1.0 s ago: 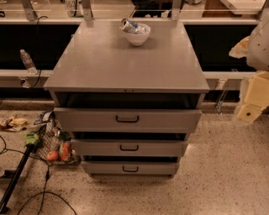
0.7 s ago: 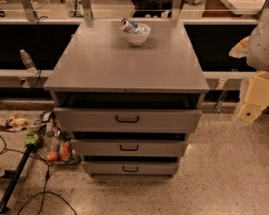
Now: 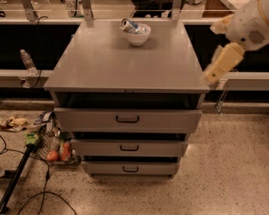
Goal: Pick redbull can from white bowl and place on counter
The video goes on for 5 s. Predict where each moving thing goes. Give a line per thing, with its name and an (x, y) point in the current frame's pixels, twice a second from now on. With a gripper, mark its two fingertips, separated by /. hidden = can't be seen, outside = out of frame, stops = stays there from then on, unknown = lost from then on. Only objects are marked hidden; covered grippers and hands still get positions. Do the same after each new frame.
robot gripper with yellow fingers: (204, 82)/(206, 71) (178, 55)/(182, 45) (153, 41)/(158, 32) (148, 40)/(152, 31) (140, 39)/(143, 31) (131, 41)/(136, 31) (122, 39)/(127, 30) (117, 34)/(123, 25) (116, 33)/(126, 24) (116, 34)/(126, 25) (117, 32)/(124, 26)

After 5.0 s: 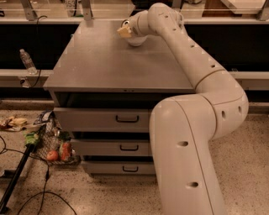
Red Bull can: (134, 29) (134, 27) (137, 19) (143, 14) (155, 17) (167, 21) (167, 27) (163, 34) (158, 41) (156, 43) (153, 45)
robot gripper with yellow fingers: (117, 32)/(124, 26) (117, 30)/(124, 25) (120, 20)/(126, 16) (126, 12)/(132, 8) (140, 10)/(145, 6) (153, 9)/(157, 5) (155, 13)/(159, 9) (151, 20)/(155, 16) (147, 26)/(150, 23) (143, 30)/(147, 26) (140, 34)/(144, 29)

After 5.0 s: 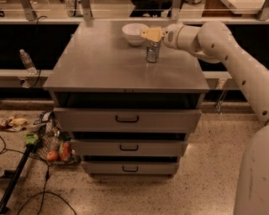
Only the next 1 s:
robot gripper with yellow fingers: (140, 34)/(144, 29) (149, 34)/(153, 26) (171, 34)/(173, 26)

